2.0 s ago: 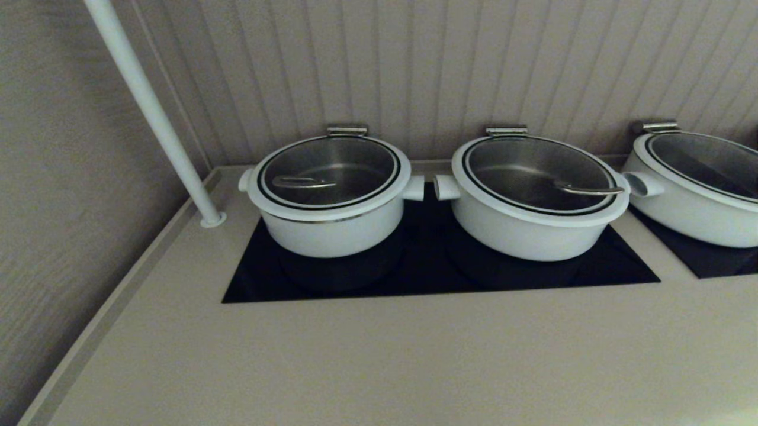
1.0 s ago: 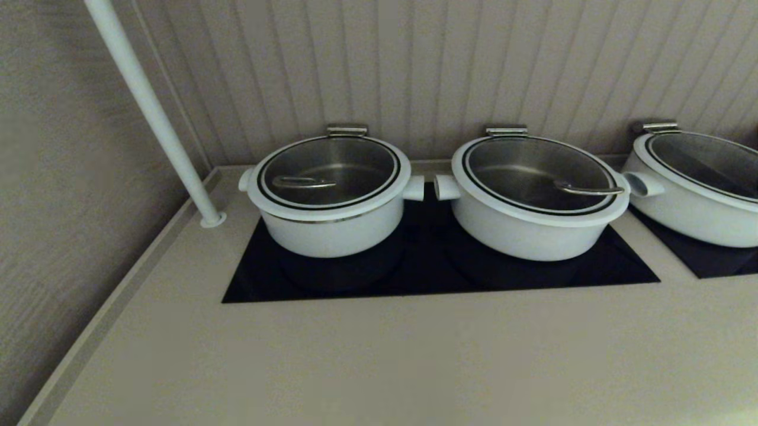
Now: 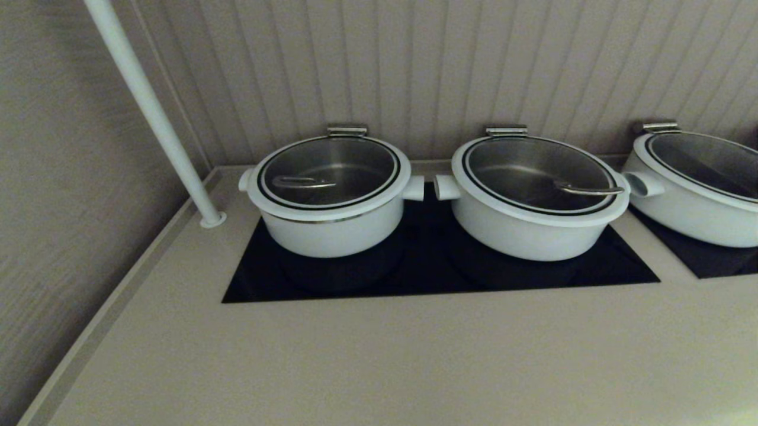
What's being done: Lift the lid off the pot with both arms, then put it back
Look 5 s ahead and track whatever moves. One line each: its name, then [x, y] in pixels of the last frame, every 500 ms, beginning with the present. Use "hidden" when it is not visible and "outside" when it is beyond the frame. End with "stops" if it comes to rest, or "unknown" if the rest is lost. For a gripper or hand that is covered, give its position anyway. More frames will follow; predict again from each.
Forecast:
robot's left gripper: outside outside outside outside outside [66, 339] [153, 309] [220, 275] [279, 257] [311, 242] [317, 224]

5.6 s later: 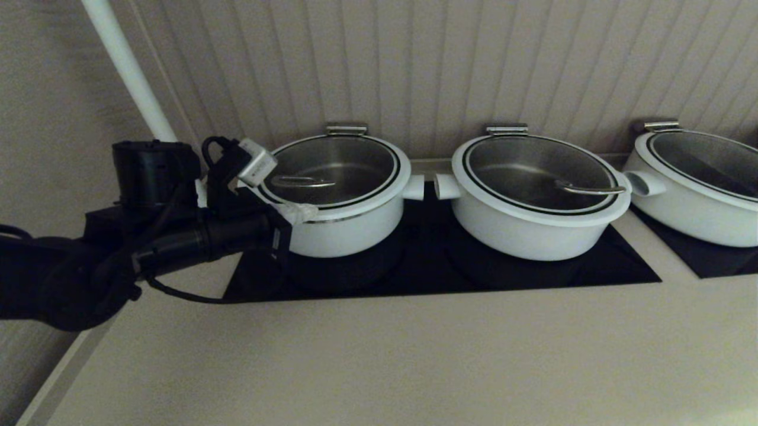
glass pot lid with white rim and metal handle: [329, 174] [329, 174] [329, 174] [329, 172] [329, 167] [328, 161] [328, 157] [328, 154] [327, 149] [327, 147] [327, 142]
robot's left gripper: [304, 213] [304, 197] [300, 199] [296, 191] [292, 174] [282, 157] [279, 152] [281, 147] [287, 135] [292, 133] [294, 121]

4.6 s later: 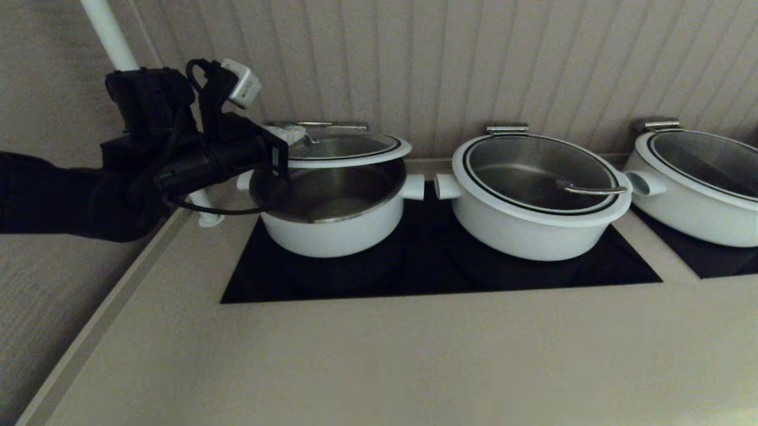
robot's left gripper: [292, 132] [295, 119] [296, 120] [294, 104] [295, 105] [296, 108] [298, 111] stops
robot's right gripper: outside outside outside outside outside outside [744, 322] [663, 273] [577, 243] [525, 227] [485, 204]

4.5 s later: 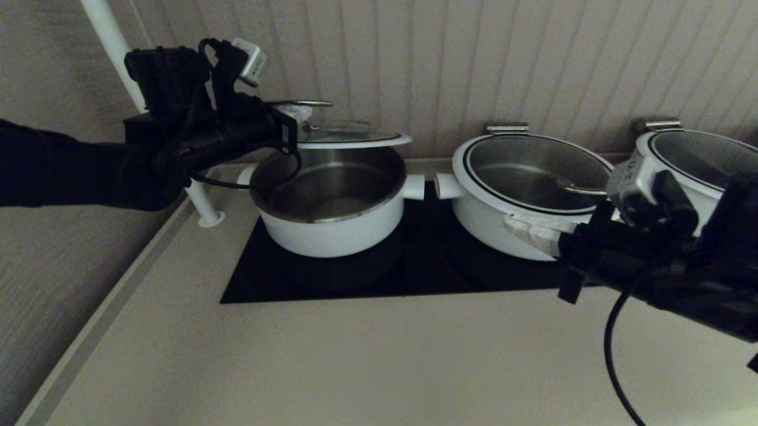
robot's right gripper: [523, 226] [482, 203] [446, 194] [422, 186] [405, 190] [400, 174] [400, 164] [398, 168] [395, 165] [396, 161] [401, 161]

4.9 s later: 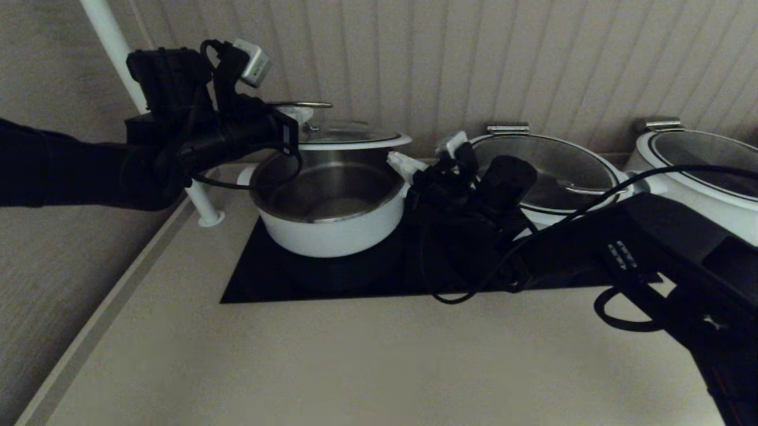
robot's left gripper: [299, 114] [299, 114] [299, 115] [298, 117] [296, 126] [294, 125] [291, 124] [287, 118] [280, 128] [274, 133] [267, 131]

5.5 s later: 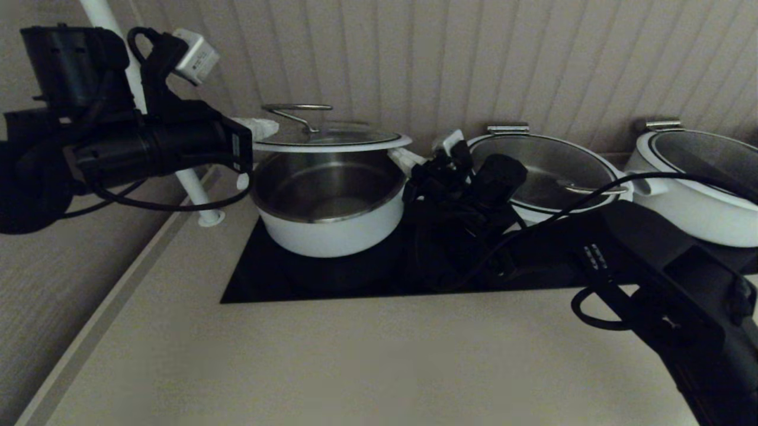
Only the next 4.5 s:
glass pot lid with white rim and metal handle: [326, 137] [326, 132] [324, 128] [324, 125] stops
robot's left gripper: [263, 128] [255, 126] [245, 120] [238, 125] [231, 145] [237, 168] [245, 168] [247, 170] [249, 167] [254, 164]
robot's right gripper: [400, 154] [400, 144] [401, 138] [406, 134] stops

